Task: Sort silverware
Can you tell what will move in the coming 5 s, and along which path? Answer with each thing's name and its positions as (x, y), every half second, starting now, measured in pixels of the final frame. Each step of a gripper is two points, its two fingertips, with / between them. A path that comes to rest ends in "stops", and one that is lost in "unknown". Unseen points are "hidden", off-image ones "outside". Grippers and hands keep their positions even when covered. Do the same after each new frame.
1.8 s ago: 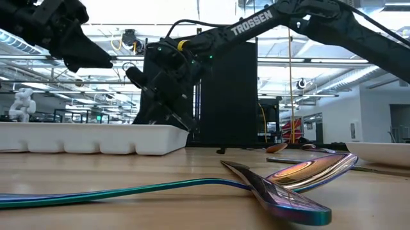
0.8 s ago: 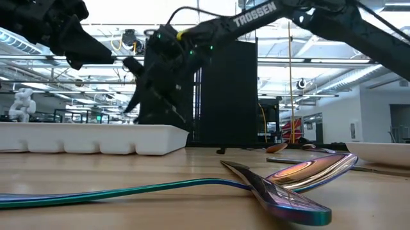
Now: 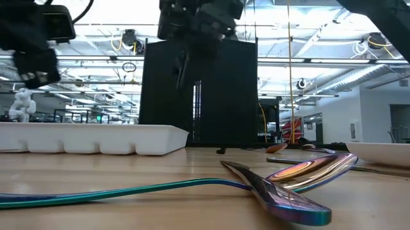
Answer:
iridescent fork: hidden hidden hidden hidden hidden hidden hidden (10, 123) hidden hidden (44, 15)
robot's left gripper: (52, 70)/(44, 51) outside outside outside outside outside outside outside outside outside outside
robot's right gripper: (184, 89)/(181, 94) (143, 80)/(137, 86) (159, 89)/(152, 96) (156, 88)/(150, 94) (157, 88)/(150, 94) (157, 88)/(150, 94) (157, 88)/(150, 94) (156, 89)/(150, 94) (158, 90)/(152, 96) (158, 90)/(152, 96) (167, 106)/(162, 109)

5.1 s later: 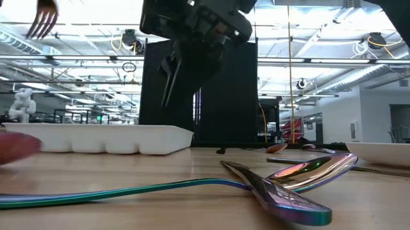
iridescent fork: (44, 15) (56, 17) (81, 42) (122, 49) (153, 55) (163, 55) (170, 50) (170, 51) (178, 55) (179, 53) (172, 58)
iridescent spoon: (16, 148) (21, 156) stops
robot's left gripper: outside outside (84, 41)/(84, 41) (125, 54)/(125, 55) (148, 51)/(148, 51) (159, 51)/(159, 52) (165, 47)/(165, 47) (168, 46)/(168, 47) (172, 44)/(171, 46) (155, 44)/(151, 51) (119, 1)/outside
robot's right gripper: (171, 108)/(167, 111) (178, 106)/(175, 109) (165, 69)/(167, 73) (172, 36)/(175, 42) (175, 47)/(176, 52) (177, 45)/(179, 51) (176, 46)/(179, 55) (172, 49)/(175, 57) (175, 55)/(175, 56) (180, 58)/(180, 58) (163, 58)/(163, 58)

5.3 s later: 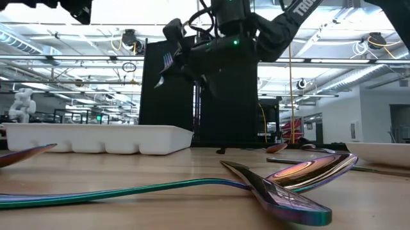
iridescent fork: (164, 70) (145, 95) (142, 115) hidden hidden hidden hidden hidden hidden hidden hidden
robot's left gripper: outside outside outside outside outside outside (100, 4)/outside (107, 66)/(106, 61) (109, 90)/(108, 86) (114, 84)/(112, 79) (116, 82)/(115, 78)
robot's right gripper: (162, 74)/(162, 74) (145, 92)/(145, 92) (142, 112)/(142, 112) (142, 118)/(142, 118) (141, 117)/(144, 120) (140, 105)/(146, 111) (189, 83)/(194, 85) (245, 106)/(249, 106) (218, 128)/(223, 129) (219, 150)/(225, 151) (216, 147)/(222, 147)

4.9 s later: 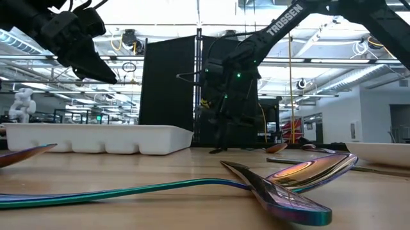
dark metal knife: (218, 151) (218, 151) (218, 151) (226, 151) (234, 151) (237, 151) stops
robot's right gripper: (217, 149)/(223, 150) (215, 142)/(221, 143) (214, 144)/(220, 144) (222, 150)/(228, 149) (227, 152)/(233, 151) (233, 153)/(234, 153) (229, 153)/(233, 153) (229, 153)/(233, 153) (232, 153)/(233, 152) (232, 146)/(232, 146) (255, 136)/(256, 136)

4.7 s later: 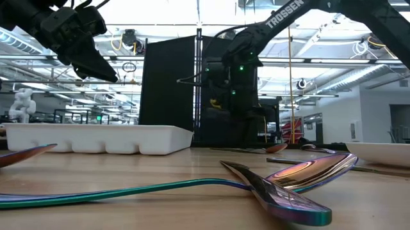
copper-tinted spoon: (268, 148) (268, 148) (268, 148) (262, 141) (248, 123) (234, 105) (208, 94) (161, 96) (143, 111) (135, 120) (134, 125)
robot's left gripper: (116, 80)/(114, 75) (116, 81)/(114, 75) (115, 80)/(113, 75) (113, 82)/(111, 77) (113, 82)/(111, 77) (113, 82)/(111, 77) (112, 82)/(109, 76) (101, 77)/(96, 68) (84, 79)/(78, 70) stops
robot's right gripper: (240, 146)/(241, 146) (255, 138)/(256, 137) (254, 140)/(260, 138) (263, 152)/(269, 150) (267, 153)/(267, 153) (252, 114)/(252, 114) (203, 92)/(203, 92) (149, 92)/(149, 92) (122, 120)/(122, 120) (118, 124)/(117, 123) (119, 125)/(118, 123)

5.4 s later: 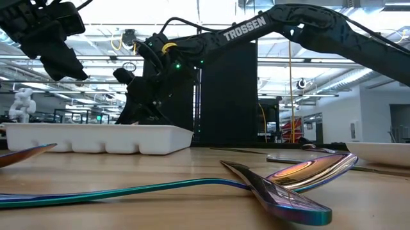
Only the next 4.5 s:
robot's left gripper: (86, 78)/(81, 69) (86, 78)/(81, 69) (95, 94)/(97, 88) (113, 121)/(120, 118) (113, 143)/(120, 142) (117, 140)/(123, 141) (118, 125)/(124, 127) (114, 134)/(121, 136) (113, 147)/(121, 149) (117, 148)/(120, 149)
robot's right gripper: (119, 125)/(118, 123) (120, 114)/(119, 113) (174, 116)/(174, 116) (225, 90)/(225, 90) (237, 75)/(237, 75) (246, 64)/(246, 64) (244, 63)/(244, 63) stops

